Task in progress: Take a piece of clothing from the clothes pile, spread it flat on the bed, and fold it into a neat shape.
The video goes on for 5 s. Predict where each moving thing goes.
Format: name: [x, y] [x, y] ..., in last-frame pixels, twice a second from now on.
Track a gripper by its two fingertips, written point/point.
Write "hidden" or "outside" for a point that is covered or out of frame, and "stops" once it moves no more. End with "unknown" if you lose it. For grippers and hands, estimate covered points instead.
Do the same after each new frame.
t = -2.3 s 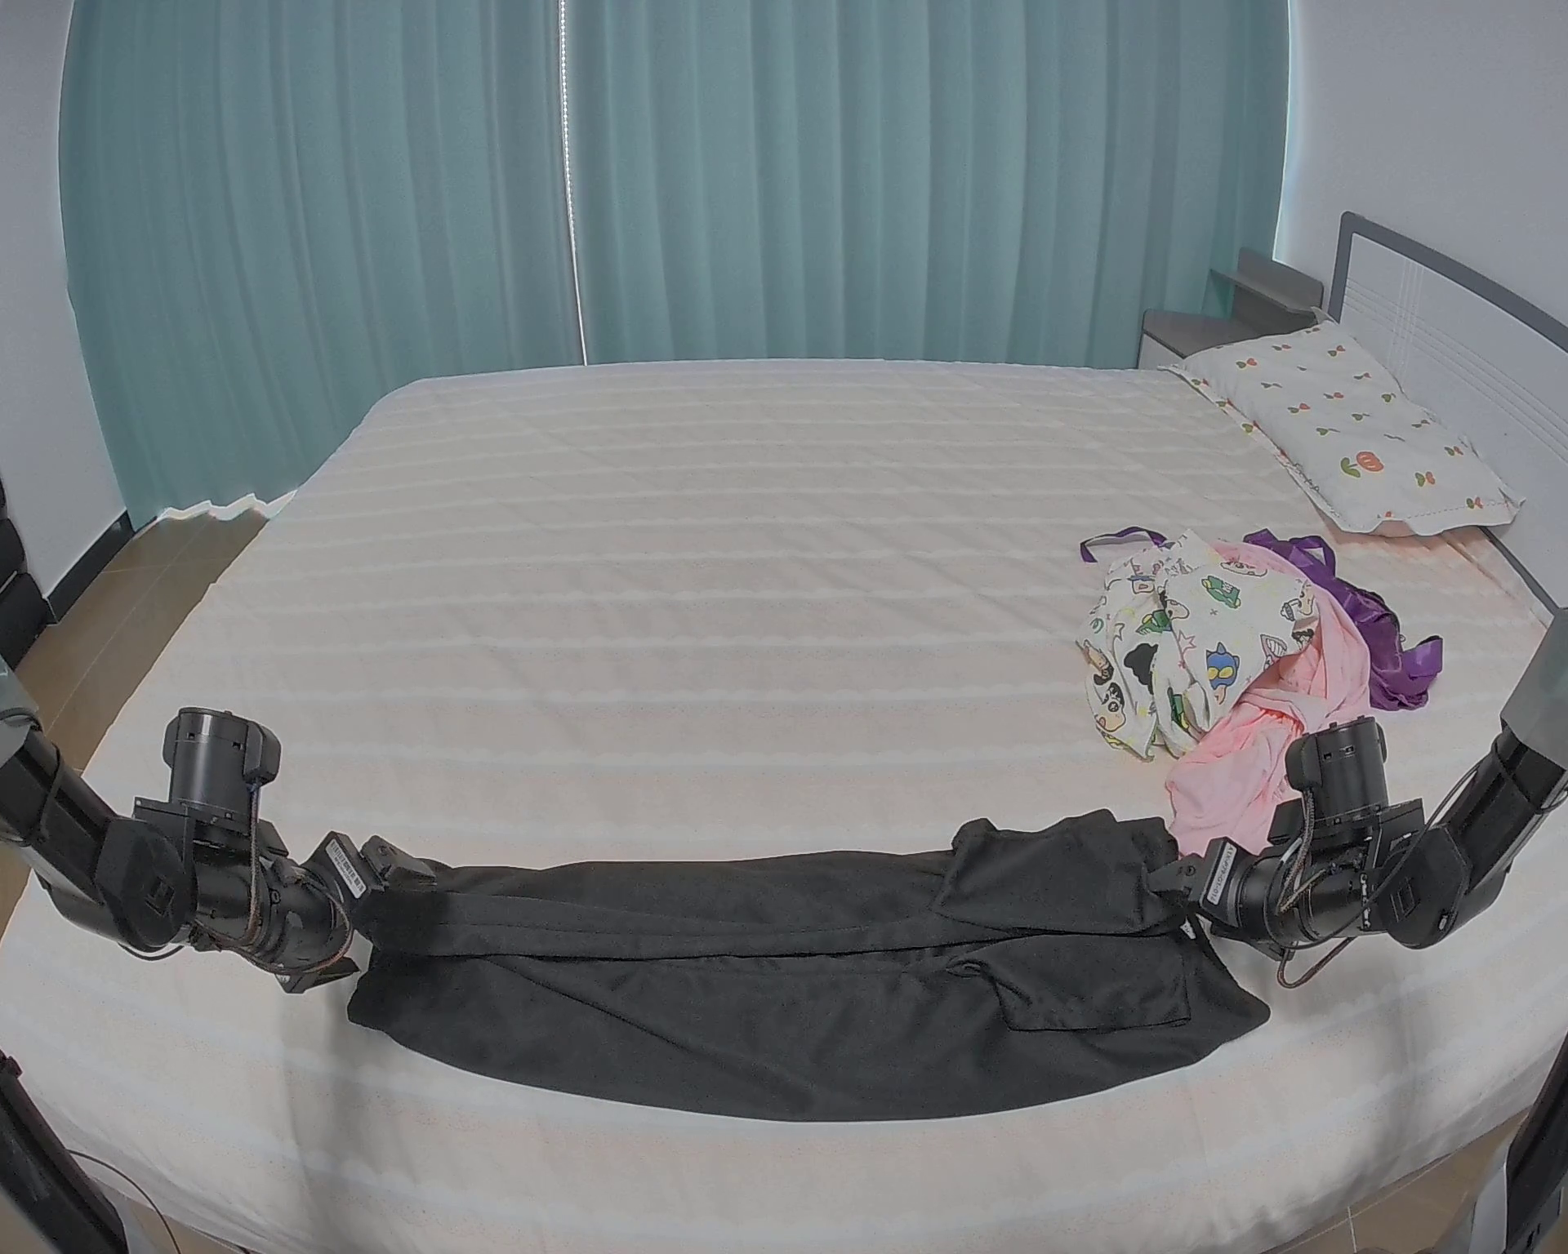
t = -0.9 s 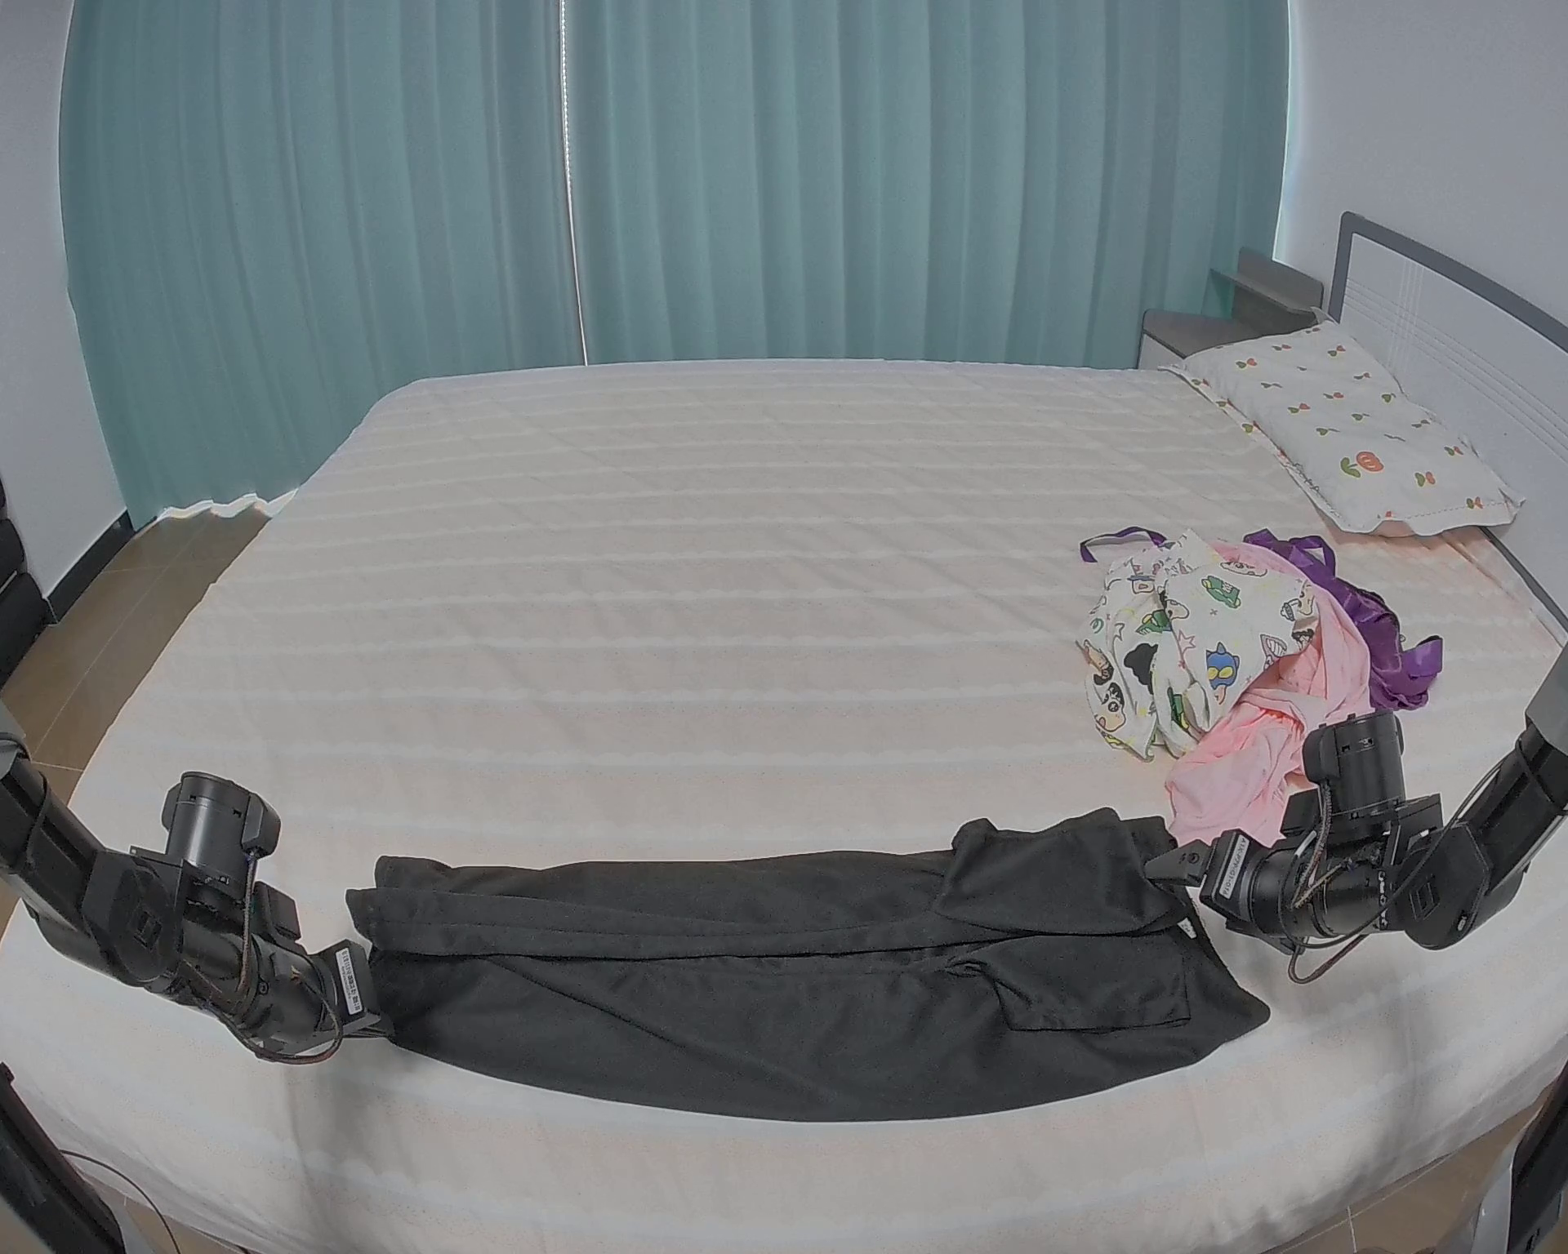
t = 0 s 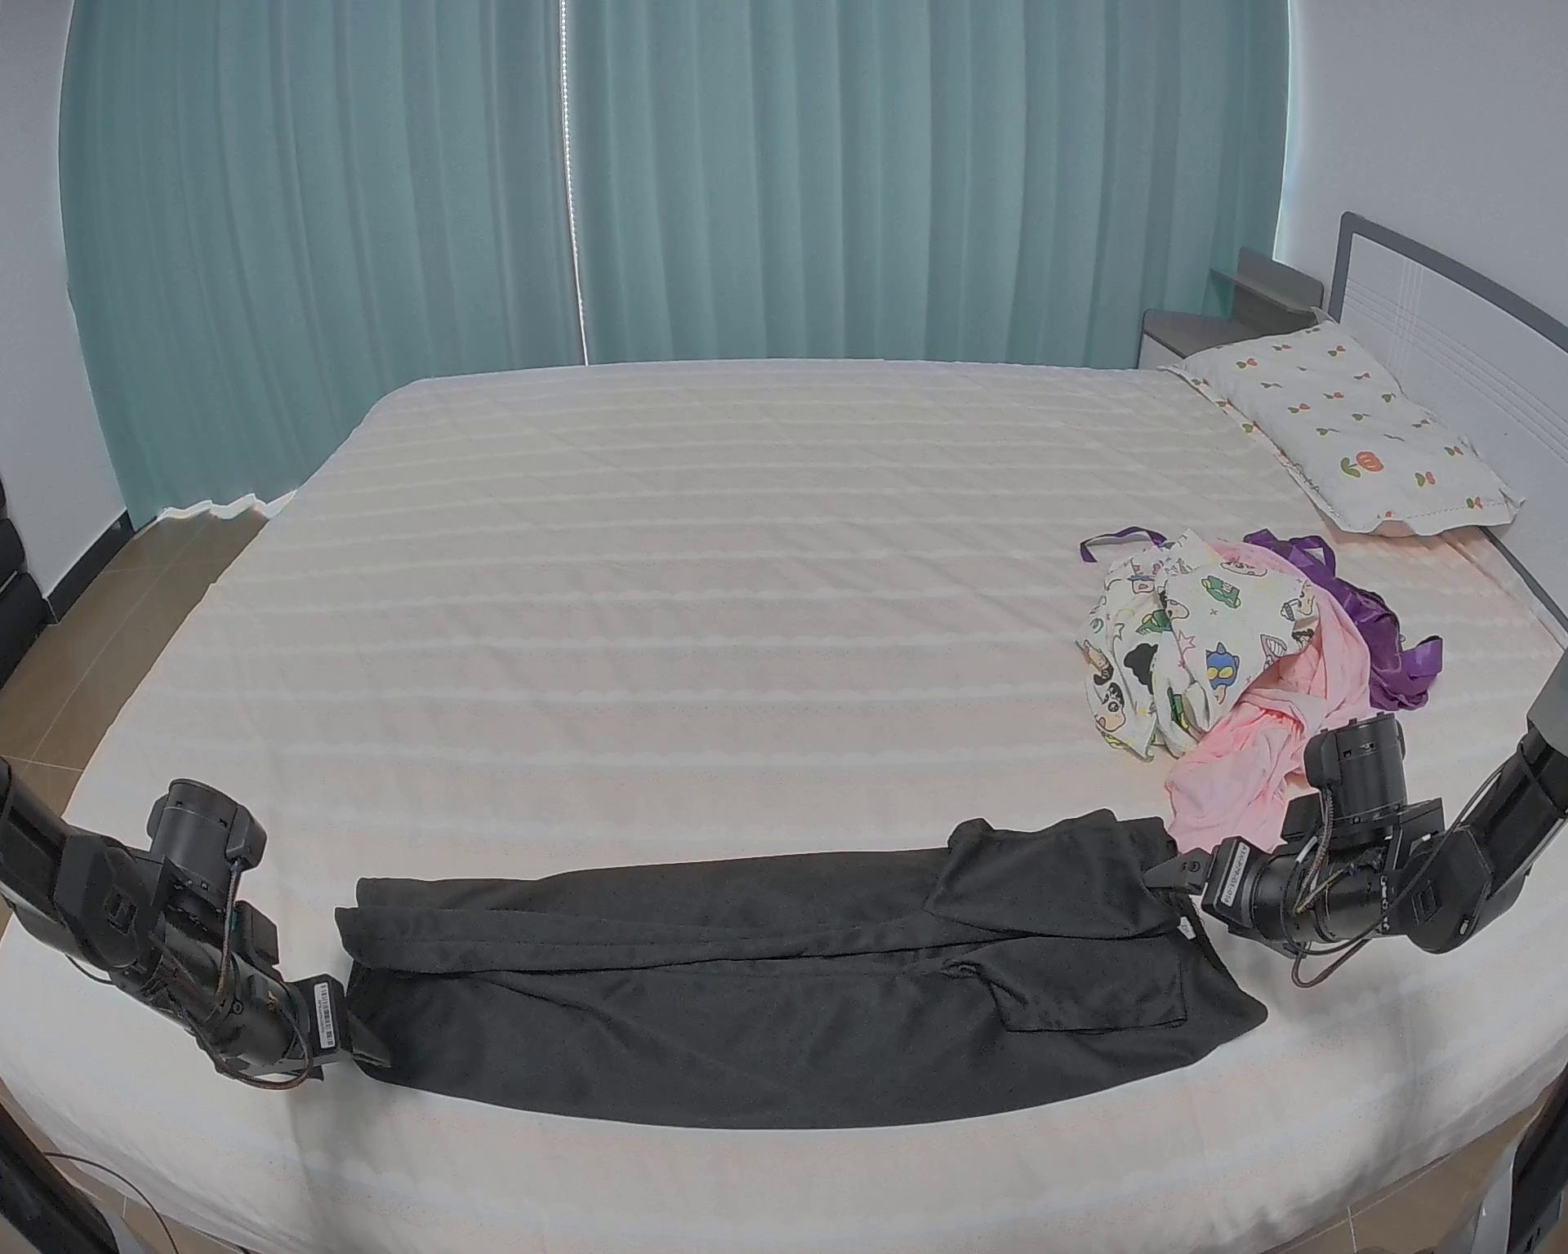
robot's left gripper: [325, 1070]/[383, 1060] [307, 1018]/[397, 967] [307, 999]/[395, 946] [307, 1001]/[395, 947] [308, 1002]/[396, 949] [309, 1005]/[397, 953] [312, 1007]/[400, 954] [324, 947]/[412, 899] [348, 939]/[440, 923] [379, 948]/[447, 942] [376, 928]/[383, 927]
robot's right gripper: [1151, 876]/[1232, 921] [1152, 875]/[1234, 920] [1118, 903]/[1205, 941] [1092, 954]/[1183, 983] [1084, 952]/[1168, 984] [1141, 992]/[1146, 994] [1139, 985]/[1186, 998] [1122, 971]/[1221, 997] stops

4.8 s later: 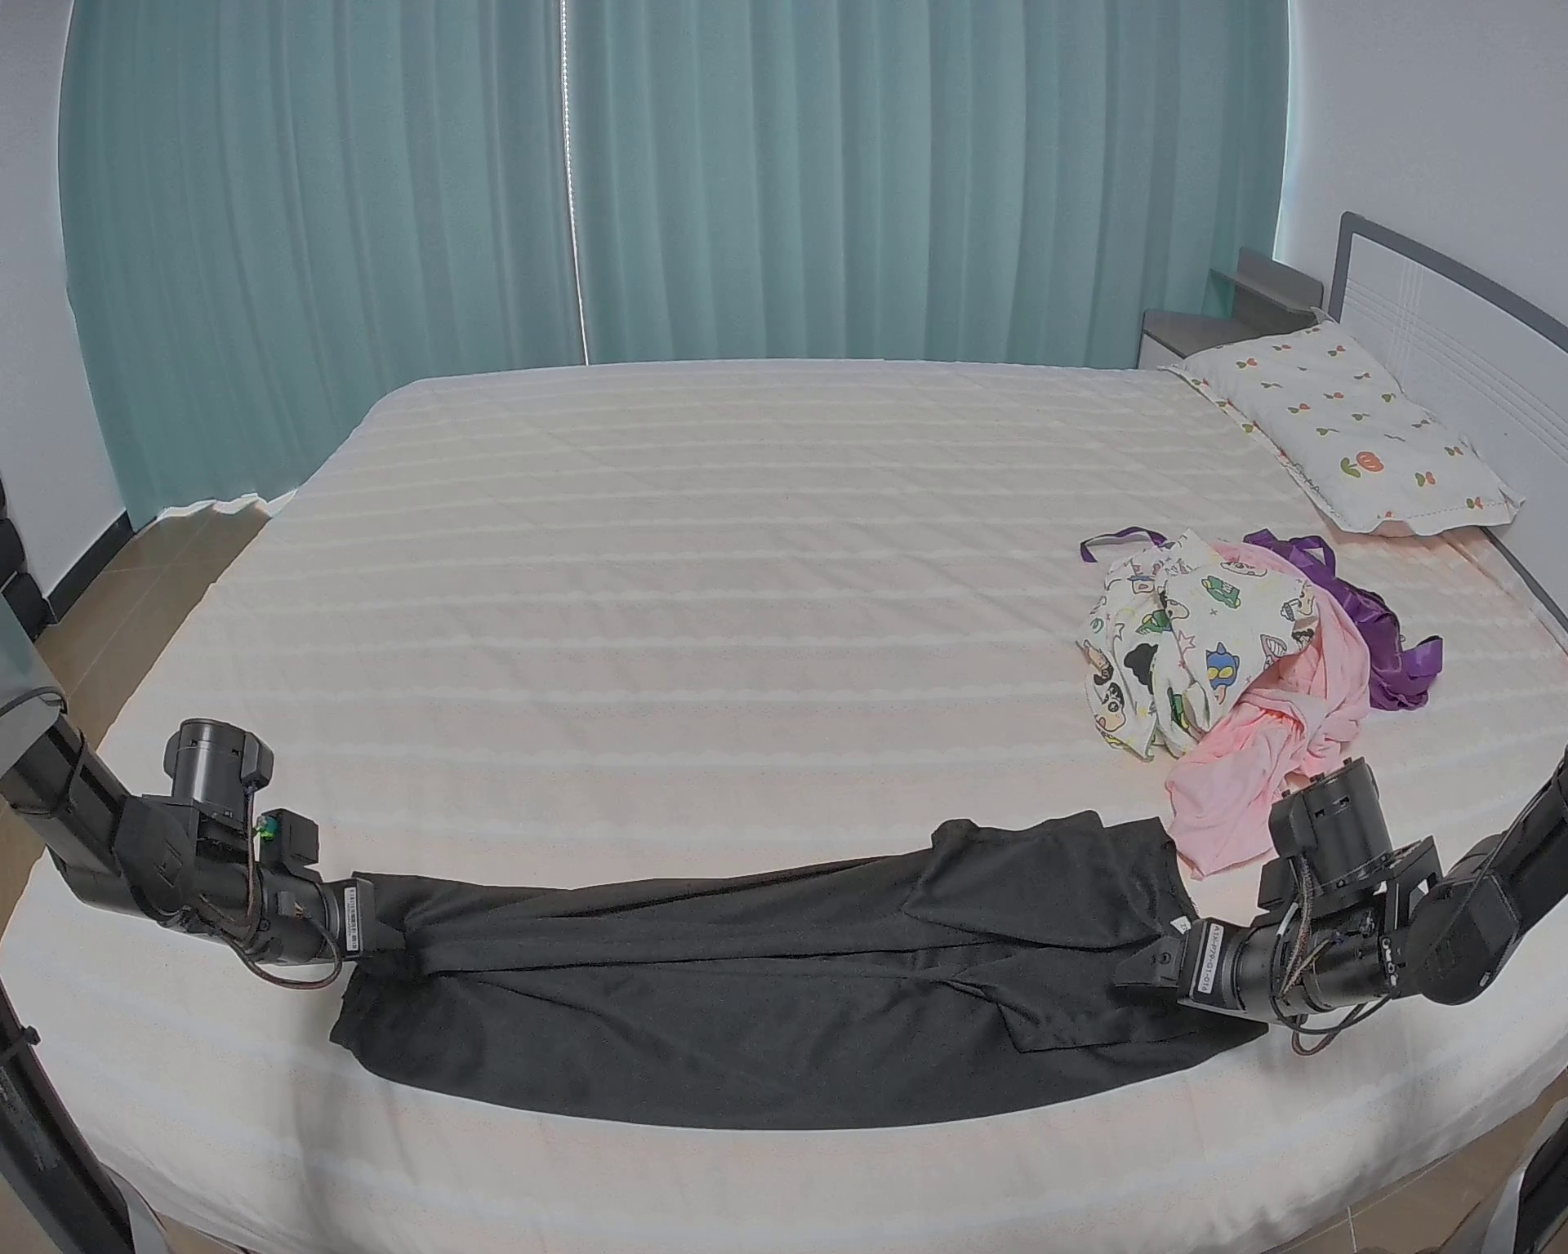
dark gray shirt: [813, 987] [794, 982] [745, 987] [745, 987] [728, 989] [711, 991] [703, 938] [718, 926] [710, 926] [629, 929] [561, 934]
robot's left gripper: [396, 942]/[403, 942] [354, 916]/[360, 914] [298, 916]/[304, 913] [324, 916]/[330, 912] [361, 929]/[368, 925] [388, 930]/[396, 926] [389, 921]/[397, 917] [438, 861]/[445, 855] [509, 855]/[518, 848] [597, 844]/[606, 837] [656, 827]/[665, 821]
robot's right gripper: [1124, 968]/[1223, 994] [1127, 962]/[1225, 989] [1135, 946]/[1231, 976] [1139, 937]/[1236, 968] stops

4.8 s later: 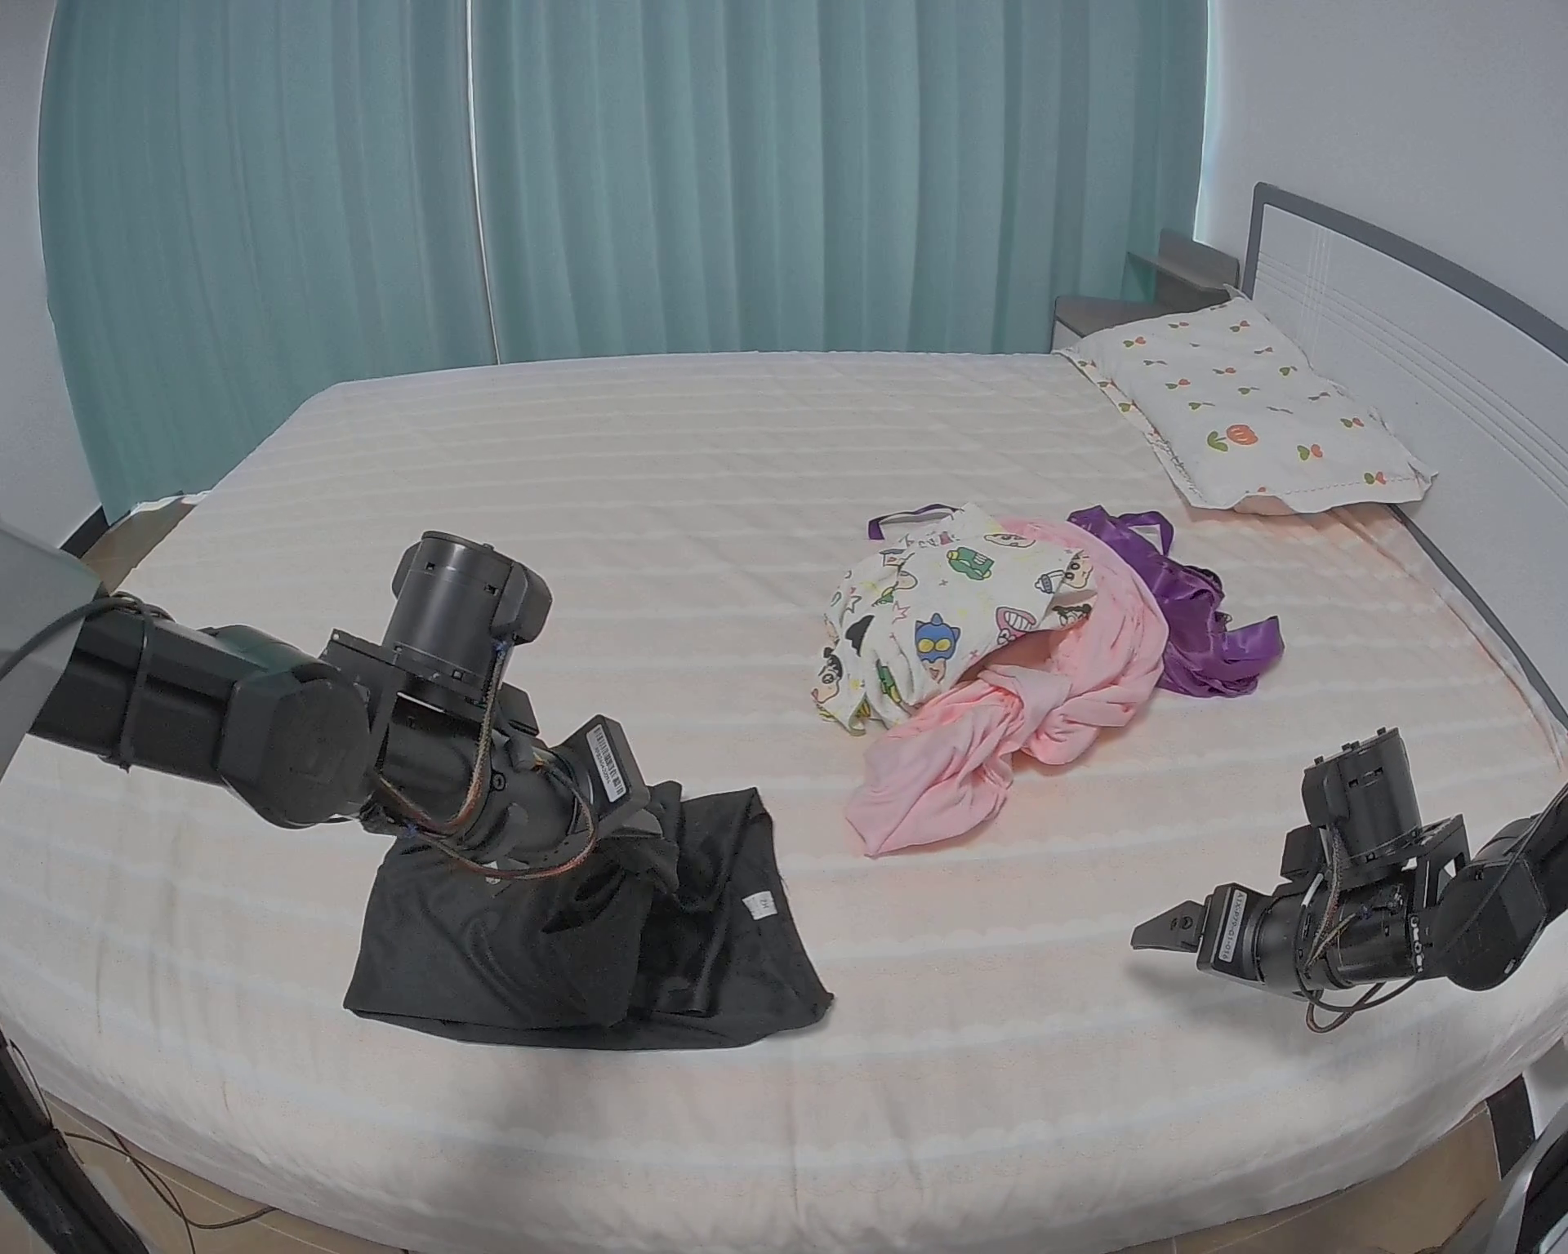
dark gray shirt: [581, 931] [532, 938] [564, 933] [564, 931] [564, 928] [571, 909] [587, 879] [631, 878] [723, 887] [815, 895] [837, 897]
robot's left gripper: [648, 839]/[657, 832] [675, 830]/[686, 822] [608, 856]/[712, 769] [505, 890]/[595, 795] [487, 949]/[566, 851] [468, 942]/[537, 835] [469, 936]/[532, 825] [441, 914]/[494, 801] [438, 910]/[488, 795] [440, 917]/[490, 803] [441, 922]/[493, 808]
robot's right gripper: [1141, 932]/[1237, 964] [1143, 933]/[1238, 966] [1143, 935]/[1239, 967] [1143, 936]/[1238, 968] [1139, 941]/[1234, 973] [1132, 947]/[1228, 978] [1130, 944]/[1226, 976] [1081, 916]/[1180, 953] [1031, 879]/[1134, 916] [968, 846]/[1079, 878] [1032, 883]/[1047, 887]

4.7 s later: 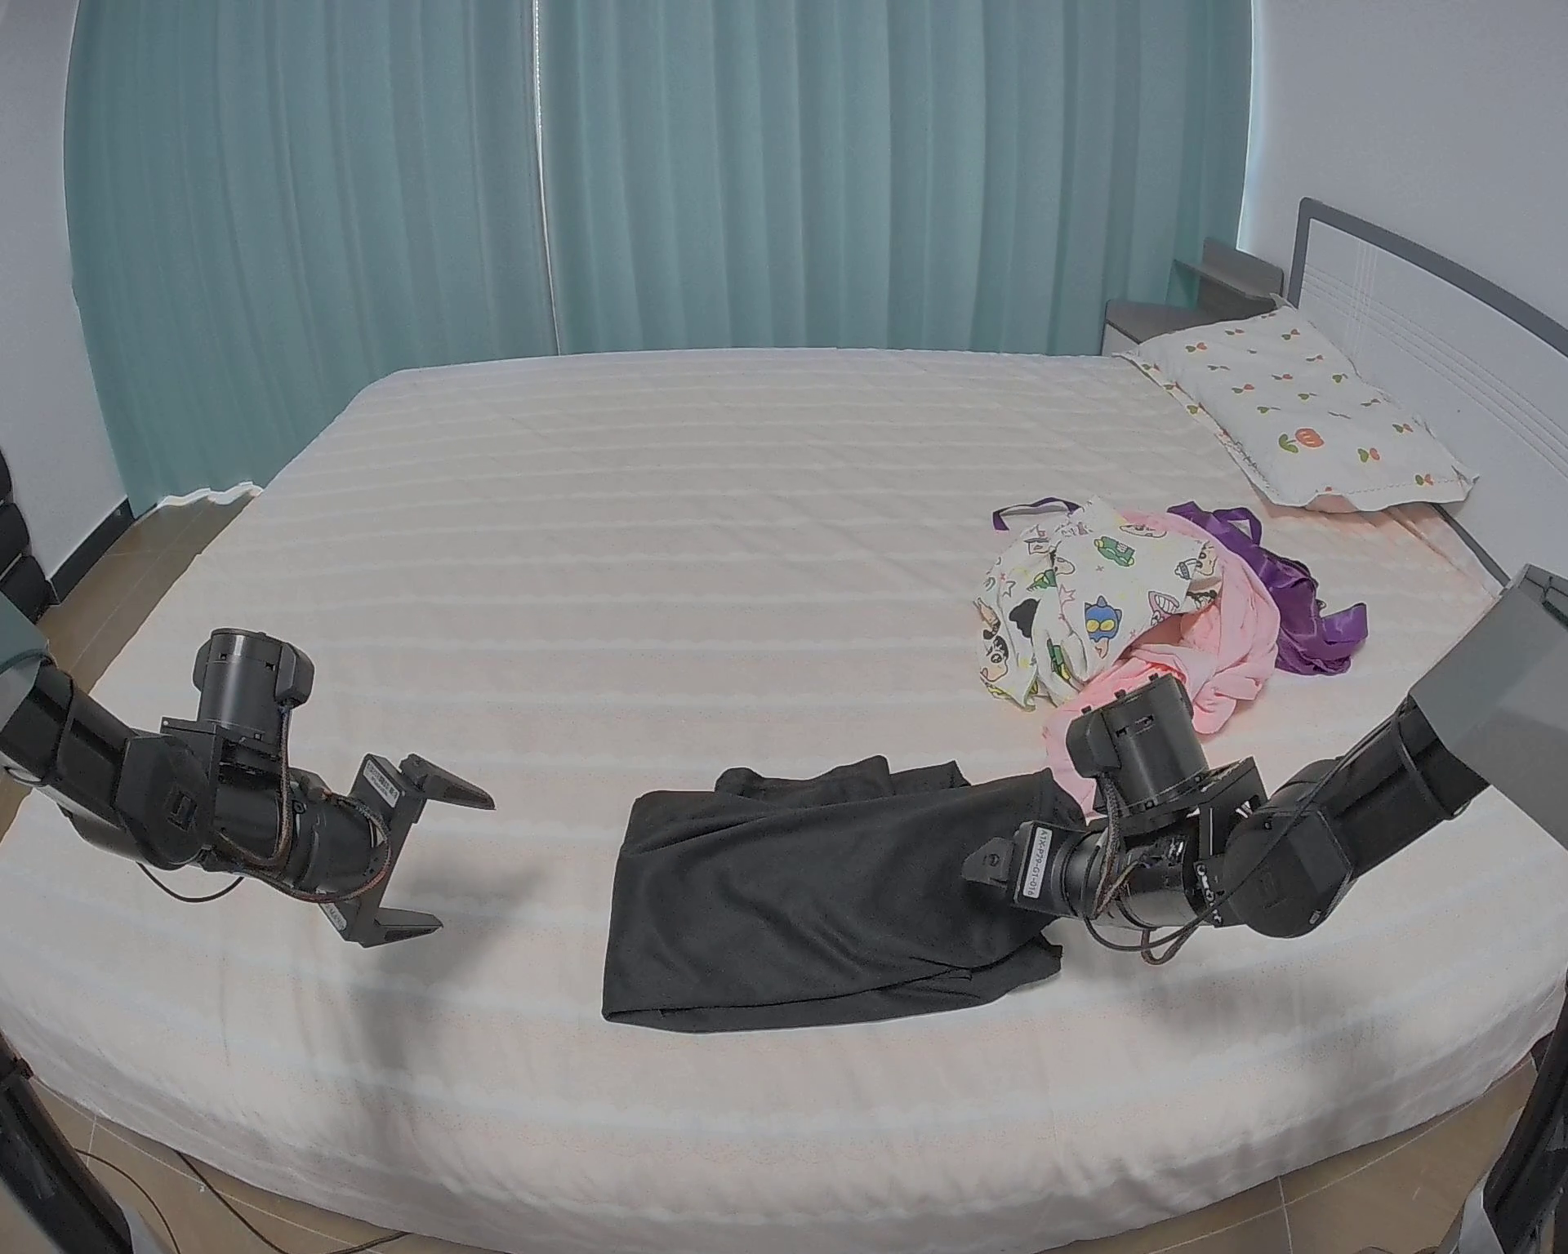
robot's left gripper: [440, 919]/[491, 804] [441, 922]/[493, 808] [443, 927]/[495, 813] [446, 930]/[499, 817] [454, 940]/[508, 828] [456, 943]/[510, 832] [457, 946]/[512, 835] [471, 952]/[534, 846] [576, 909]/[670, 838] [604, 893]/[710, 857] [647, 900]/[754, 868]
robot's right gripper: [977, 860]/[1088, 887] [1052, 900]/[1058, 901] [1068, 940]/[1135, 952] [1034, 798]/[1137, 845] [1028, 773]/[1069, 800] [1065, 743]/[1069, 747] [1067, 745]/[1083, 761] [1051, 777]/[1132, 840] [1058, 843]/[1143, 886] [1075, 872]/[1158, 911] [1072, 889]/[1153, 928]

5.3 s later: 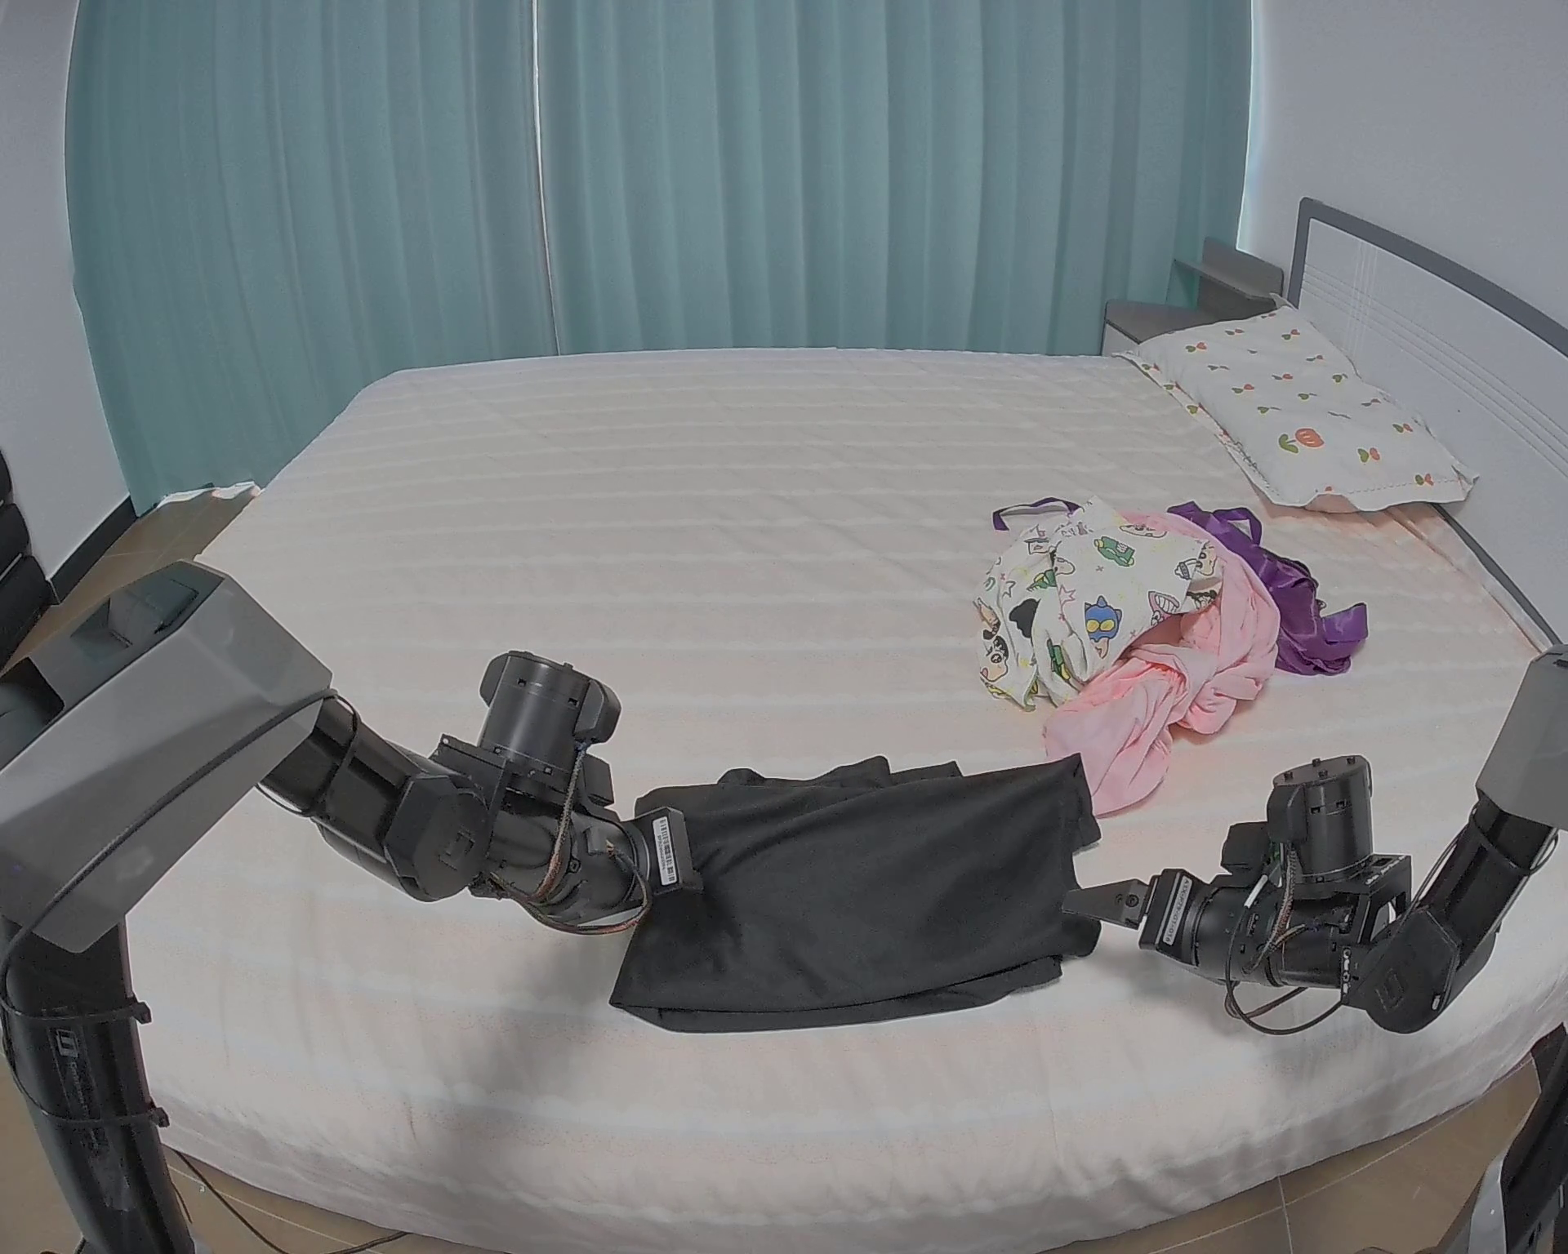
dark gray shirt: [850, 894] [845, 894] [841, 902] [823, 915] [816, 926] [823, 942] [824, 943] [828, 943] stops
robot's left gripper: [686, 889]/[699, 885] [672, 884]/[681, 881] [648, 891]/[657, 888] [624, 902]/[632, 899] [613, 913]/[622, 910] [562, 950]/[662, 893] [533, 969]/[623, 896] [527, 991]/[617, 920] [526, 1001]/[615, 931] [533, 1001]/[620, 925] [537, 998]/[622, 919]
robot's right gripper: [1071, 895]/[1150, 934] [1072, 900]/[1151, 940] [1072, 900]/[1151, 940] [1072, 892]/[1149, 934] [1070, 893]/[1147, 935] [1031, 911]/[1113, 949] [1003, 945]/[1045, 958] [1058, 980]/[1063, 982] [1038, 996]/[1125, 1016] [1028, 838]/[1116, 885] [992, 792]/[1076, 845]

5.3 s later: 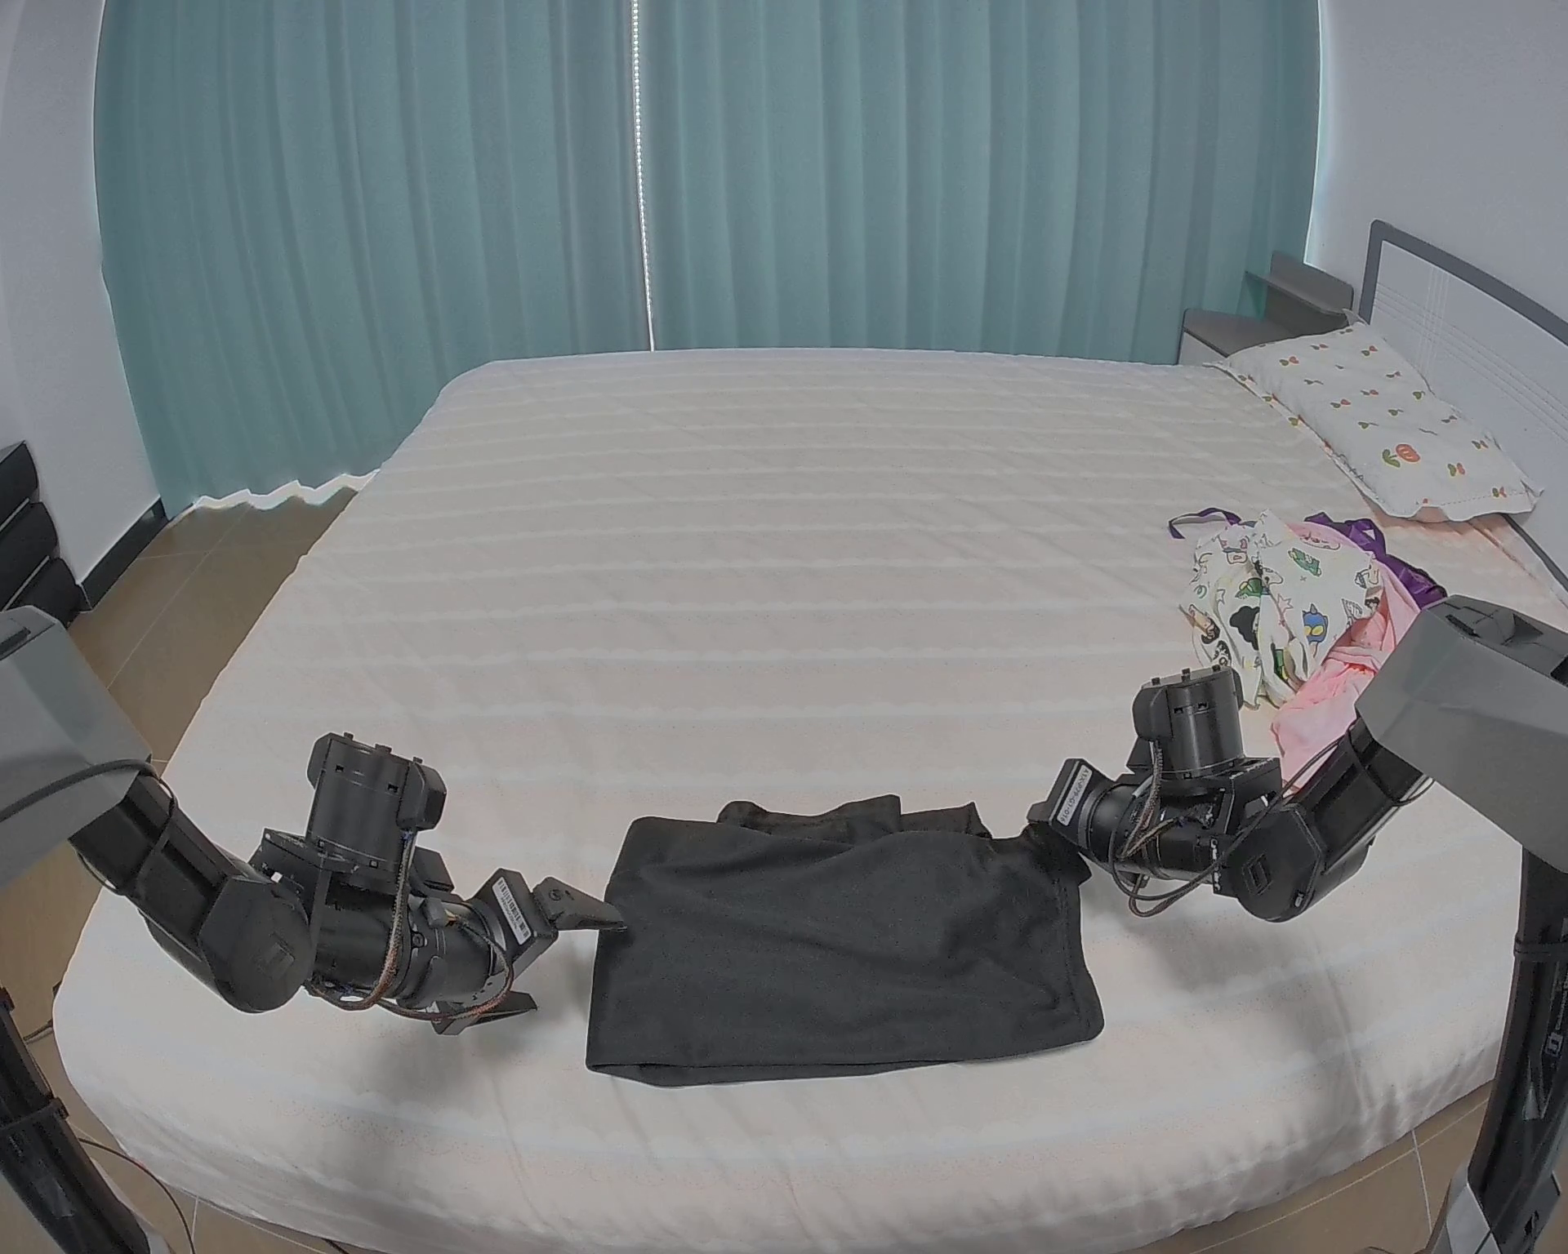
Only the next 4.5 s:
robot's left gripper: [535, 1000]/[619, 922] [532, 1010]/[615, 931] [528, 1010]/[611, 931] [510, 981]/[592, 898] [353, 861]/[438, 772] [144, 848]/[230, 787] [24, 931]/[112, 922] outside/[87, 1017] [46, 1022]/[152, 1074] [49, 1025]/[154, 1077]
robot's right gripper: [1035, 806]/[1047, 814] [1070, 783]/[1074, 786] [1073, 787]/[1085, 800] [1084, 754]/[1157, 826] [1251, 749]/[1325, 801] [1446, 888]/[1499, 894] [1460, 1053]/[1529, 1008] [1484, 1047]/[1562, 1003] [1487, 1046]/outside [1462, 1068]/[1550, 1002]

